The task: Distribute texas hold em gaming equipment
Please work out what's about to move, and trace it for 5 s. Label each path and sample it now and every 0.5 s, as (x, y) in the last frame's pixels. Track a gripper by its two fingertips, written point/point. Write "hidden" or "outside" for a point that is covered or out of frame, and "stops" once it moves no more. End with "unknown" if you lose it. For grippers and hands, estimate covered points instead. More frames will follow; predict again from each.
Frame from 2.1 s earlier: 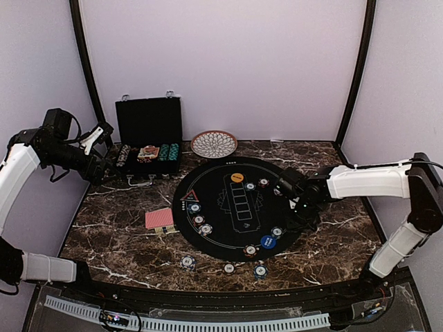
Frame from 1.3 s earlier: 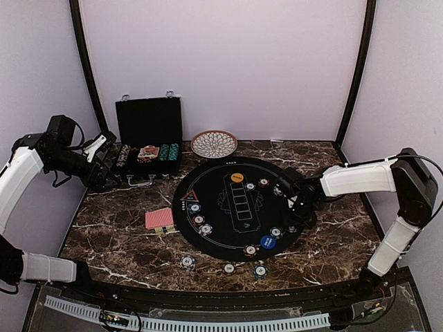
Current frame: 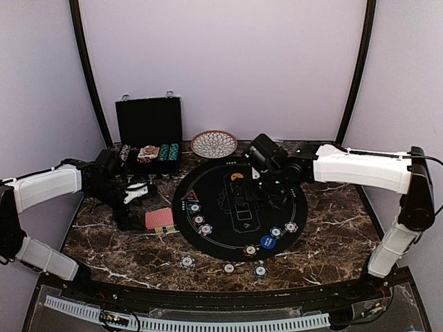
deck of red-backed cards: (159, 219) (159, 219) (159, 219) (159, 219) (159, 219) (159, 219) (159, 218) (160, 217) (160, 217) (158, 213) (159, 208)
red-backed playing card: (159, 218) (159, 218) (159, 218) (159, 218) (159, 218) (159, 218) (159, 218) (160, 217) (160, 216) (158, 212) (159, 207)
left gripper: (144, 227)/(158, 194) (147, 231)/(167, 200) (153, 232)/(169, 203) (155, 232)/(171, 205) (156, 233)/(172, 205) (156, 232)/(172, 204) (156, 230)/(172, 204) (154, 227)/(172, 205) (154, 225)/(171, 205) (153, 223)/(169, 201) (154, 220)/(168, 197)
right gripper: (240, 203)/(239, 183) (234, 204)/(232, 184) (234, 204)/(232, 184) (234, 206)/(232, 185) (235, 207)/(233, 187) (236, 207)/(234, 187) (236, 207)/(234, 187) (236, 207)/(234, 187) (236, 207)/(234, 187) (232, 205)/(230, 184) (216, 205)/(210, 185)

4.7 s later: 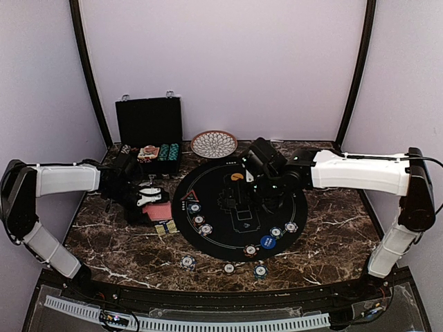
deck of red-backed cards: (157, 212) (160, 206) (163, 201) (163, 202) (163, 202) (164, 203) (164, 203) (165, 204) (166, 205) stops
red-backed playing card: (157, 211) (160, 205) (163, 200) (163, 201) (163, 201) (164, 201) (164, 202) (165, 203) (166, 204) stops
left gripper: (152, 222)/(168, 200) (155, 218)/(167, 195) (157, 214)/(166, 191) (157, 215)/(166, 191) (157, 214)/(166, 191) (159, 216)/(168, 190) (164, 219)/(174, 189) (164, 217)/(174, 189) (165, 218)/(175, 191) (166, 221)/(176, 192) (169, 221)/(178, 194)
right gripper: (230, 205)/(228, 183) (209, 205)/(200, 186) (187, 205)/(171, 189) (179, 207)/(165, 195) (174, 207)/(163, 198) (174, 207)/(164, 202) (173, 208)/(163, 202) (173, 208)/(164, 203) (172, 208)/(164, 204) (173, 210)/(165, 206) (173, 211)/(166, 207)

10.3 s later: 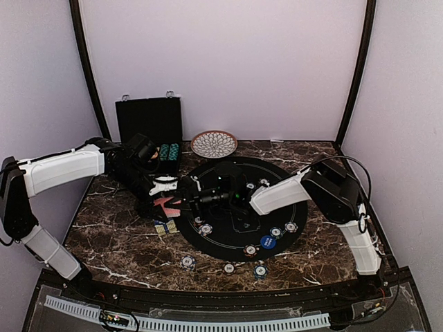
red-backed playing card: (167, 207) (167, 208) (167, 208) (168, 209) (168, 208) (168, 208) (168, 208) (171, 208) (176, 208) (179, 206) (186, 203)
right gripper: (171, 210)/(164, 205) (171, 211)/(163, 205) (172, 212)/(161, 200) (173, 213)/(164, 204) (177, 216)/(170, 206) (179, 218)/(173, 207) (177, 215)/(168, 204) (176, 212)/(169, 204) (179, 208)/(176, 203) (184, 208)/(181, 204) (191, 206)/(189, 203)

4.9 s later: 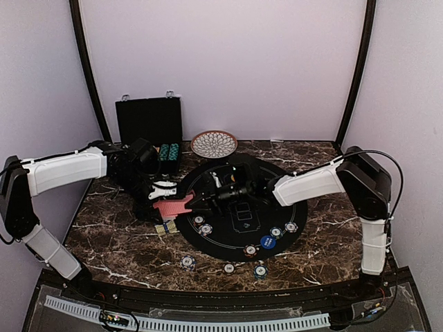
red-backed playing card: (181, 205) (194, 194) (194, 188) (191, 190) (192, 194) stops
left gripper: (163, 223)/(172, 199) (161, 223)/(172, 199) (159, 223)/(170, 198) (159, 223)/(170, 198) (159, 223)/(170, 199) (160, 223)/(170, 198) (161, 220)/(171, 195) (162, 216)/(172, 192) stops
right gripper: (187, 208)/(185, 205) (201, 196)/(199, 194) (200, 190)/(198, 188) (199, 193)/(197, 189) (206, 197)/(202, 190) (205, 202)/(191, 193) (193, 209)/(181, 197) (183, 212)/(172, 199) (174, 213)/(164, 200) (170, 213)/(159, 199) (173, 210)/(164, 201)

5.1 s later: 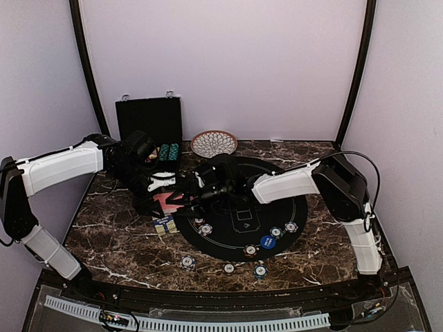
red-backed playing card: (166, 201) (173, 200) (175, 199) (182, 195) (210, 181) (238, 167) (256, 161) (254, 168) stops
right gripper: (174, 210)/(165, 201) (175, 202)/(172, 199) (178, 201)/(175, 198) (185, 198)/(183, 195) (215, 183)/(213, 180) (245, 169)/(244, 166) (264, 162)/(262, 160) (263, 170)/(260, 167) (270, 171)/(265, 166) (235, 198)/(230, 188) (201, 212)/(194, 199)

